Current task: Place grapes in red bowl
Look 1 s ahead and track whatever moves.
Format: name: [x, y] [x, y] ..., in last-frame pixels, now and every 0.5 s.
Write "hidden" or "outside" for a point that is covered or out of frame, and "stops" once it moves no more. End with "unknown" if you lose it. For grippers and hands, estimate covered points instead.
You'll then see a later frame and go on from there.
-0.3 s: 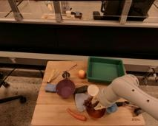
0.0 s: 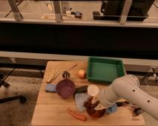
bunch of dark grapes: [92, 106] [93, 109] [93, 110]

